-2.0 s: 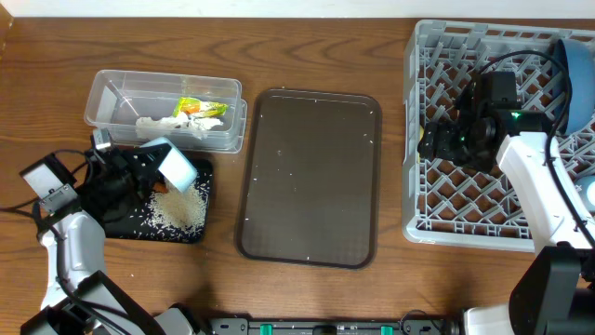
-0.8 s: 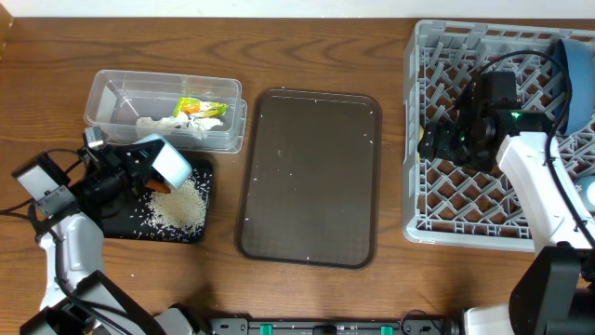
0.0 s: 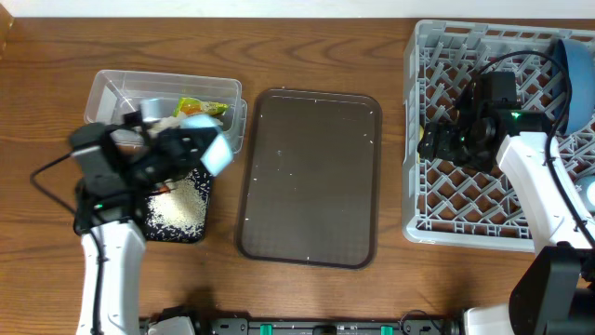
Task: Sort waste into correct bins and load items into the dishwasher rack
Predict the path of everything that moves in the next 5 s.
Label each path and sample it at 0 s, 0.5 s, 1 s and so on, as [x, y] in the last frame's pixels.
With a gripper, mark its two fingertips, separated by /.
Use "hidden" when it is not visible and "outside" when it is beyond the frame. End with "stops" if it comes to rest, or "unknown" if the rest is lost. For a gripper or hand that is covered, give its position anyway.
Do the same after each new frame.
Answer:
light blue bowl: [206, 144] [244, 149] hidden [272, 158] [272, 161] [272, 161] [272, 161] [272, 161] [272, 161] [290, 159] [315, 143]
robot's left gripper: [222, 128]/[222, 128] [263, 135]/[264, 135] [279, 149]/[280, 149] [296, 161]/[297, 161] [289, 163]/[302, 167] [237, 154]/[260, 155] [188, 180]/[211, 176] stops
robot's right gripper: [419, 148]/[458, 157] [419, 148]/[458, 157] [419, 148]/[458, 158] [419, 148]/[458, 158] [418, 148]/[459, 159] [415, 141]/[455, 149] [359, 117]/[399, 108] [298, 134]/[325, 120] [293, 152]/[310, 144] [306, 151]/[307, 151] [340, 129]/[340, 129]

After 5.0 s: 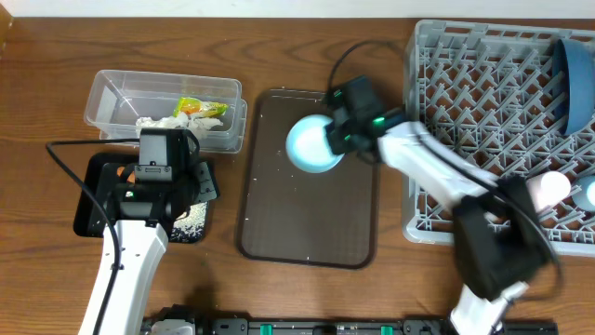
light blue bowl: [315, 143] hidden hidden [522, 81] [520, 85] [500, 90] [481, 93] hidden hidden [452, 118] [452, 118]
robot's left gripper: [186, 179]/[209, 175] [186, 177]/[209, 172] [186, 176]/[209, 171] [186, 176]/[209, 171] [186, 176]/[209, 171] [186, 176]/[209, 171] [186, 176]/[209, 171] [186, 176]/[209, 171] [185, 176]/[210, 171] [202, 177]/[241, 176] [187, 176]/[230, 174]
robot's right gripper: [340, 129]/[340, 129] [490, 42]/[490, 42] [544, 51]/[544, 51] [547, 60]/[547, 60] [539, 71]/[539, 71] [518, 72]/[518, 72] [497, 98]/[506, 92] [460, 118]/[479, 110] [440, 100]/[481, 94] [440, 118]/[483, 123] [463, 124]/[508, 133]

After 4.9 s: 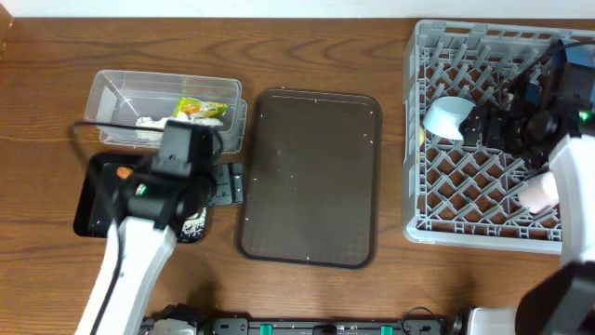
robot's left gripper: [194, 178]/[235, 176] [174, 192]/[222, 187] [173, 191]/[222, 187] [173, 191]/[222, 187] [173, 191]/[222, 187] [173, 192]/[222, 187] [173, 192]/[223, 187] [173, 192]/[223, 187] [173, 192]/[223, 187] [173, 192]/[223, 187] [165, 182]/[213, 176]
robot's right gripper: [461, 126]/[504, 137] [465, 149]/[515, 158] [463, 163]/[512, 174] [463, 164]/[512, 175] [465, 170]/[519, 178] [448, 175]/[503, 174] [444, 183]/[498, 180] [436, 191]/[488, 188] stops

